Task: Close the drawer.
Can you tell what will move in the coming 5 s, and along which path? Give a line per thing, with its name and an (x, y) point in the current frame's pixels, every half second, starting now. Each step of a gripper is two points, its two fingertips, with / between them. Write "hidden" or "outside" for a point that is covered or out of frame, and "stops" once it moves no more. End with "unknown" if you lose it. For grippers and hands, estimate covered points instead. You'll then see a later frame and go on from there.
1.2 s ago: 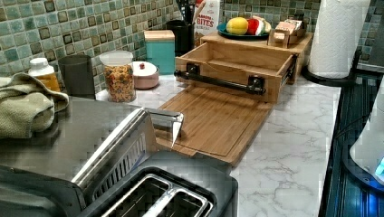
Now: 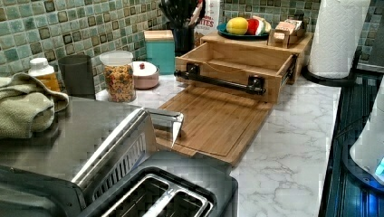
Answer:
wooden drawer with black handle: (236, 70) (236, 70) (236, 70) (237, 70) (240, 67) (248, 60) (253, 56) stops
black robot gripper: (184, 53)/(181, 52) (187, 78)/(183, 77) (198, 97)/(194, 97) (202, 94)/(198, 94) (210, 87)/(206, 87) (224, 75)/(220, 75) (232, 68)/(229, 68) stops

